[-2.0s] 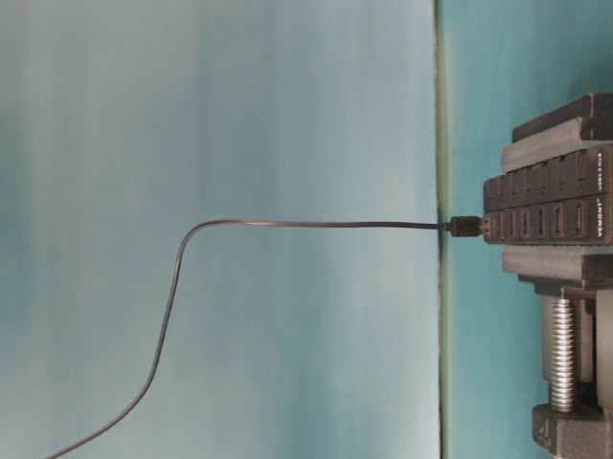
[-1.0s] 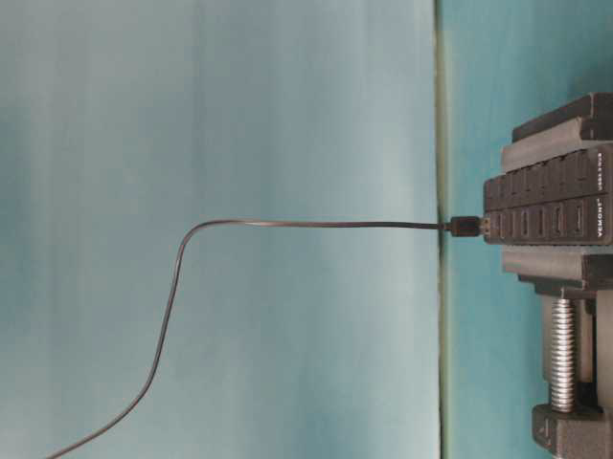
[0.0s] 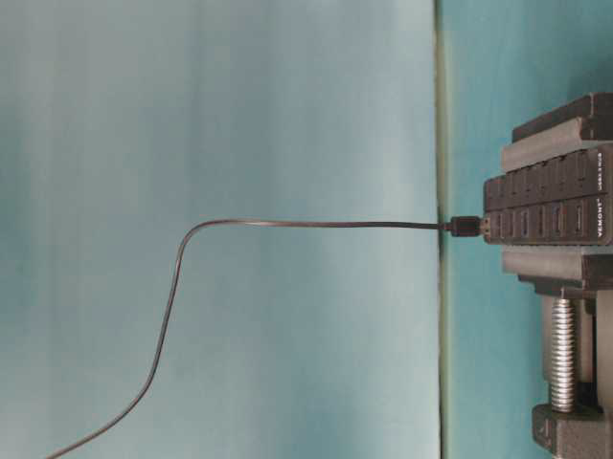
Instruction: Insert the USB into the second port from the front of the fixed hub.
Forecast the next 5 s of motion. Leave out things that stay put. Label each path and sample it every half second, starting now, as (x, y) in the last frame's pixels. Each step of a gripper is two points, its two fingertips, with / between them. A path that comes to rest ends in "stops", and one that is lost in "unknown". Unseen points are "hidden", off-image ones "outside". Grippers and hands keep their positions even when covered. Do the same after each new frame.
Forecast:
robot's right gripper: outside outside (352, 46)/(352, 46) (392, 102)/(392, 102) (413, 164)/(413, 164) (423, 187)/(423, 187) (425, 188)/(425, 188) (440, 193)/(412, 187) (449, 198)/(412, 190) (459, 216)/(421, 205) (472, 224)/(432, 213)

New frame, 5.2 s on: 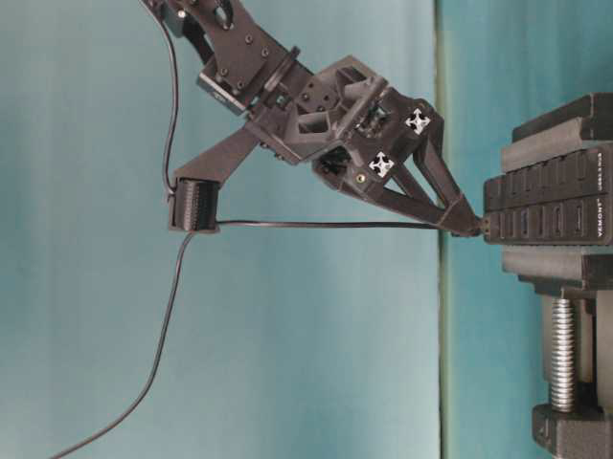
black USB cable plug: (468, 227) (468, 227) (468, 228) (464, 230) (443, 235) (421, 237) (401, 231) (403, 228) (395, 215) (394, 208) (413, 209)
robot's right gripper: (473, 224)/(433, 213) (475, 231)/(436, 219) (472, 226)/(449, 219) (462, 223)/(459, 223) (460, 223)/(457, 223) (409, 231)/(407, 230) (394, 221)/(392, 220) (397, 219)/(395, 219) (375, 204)/(373, 204) (381, 198)/(379, 198) (394, 196)/(392, 196)

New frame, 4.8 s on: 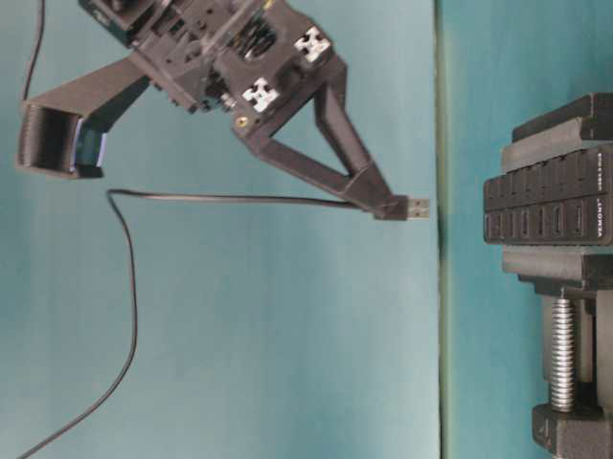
black USB cable plug: (398, 208) (441, 211) (478, 213) (498, 215) (510, 220) (522, 222) (525, 222) (525, 225) (526, 220) (527, 213) (528, 214)
robot's right gripper: (385, 197)/(383, 197) (429, 196)/(427, 196) (465, 203)/(462, 203) (483, 205)/(480, 205) (496, 215)/(493, 215) (507, 211)/(504, 211) (513, 210)/(510, 210) (517, 205)/(514, 205) (518, 193)/(514, 194) (518, 190)/(514, 191) (516, 186)/(512, 187)

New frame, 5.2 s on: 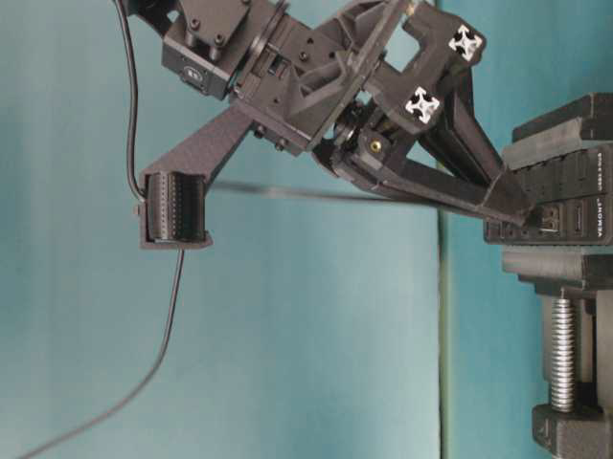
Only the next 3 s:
black USB cable plug: (528, 214) (534, 218) (536, 222) (538, 220) (539, 219) (544, 220) (547, 220)
robot's right gripper: (518, 195)/(514, 196) (527, 198)/(523, 199) (535, 199)/(530, 199) (543, 186)/(539, 186) (549, 178)/(545, 179) (556, 182)/(552, 183) (560, 178)/(556, 179)

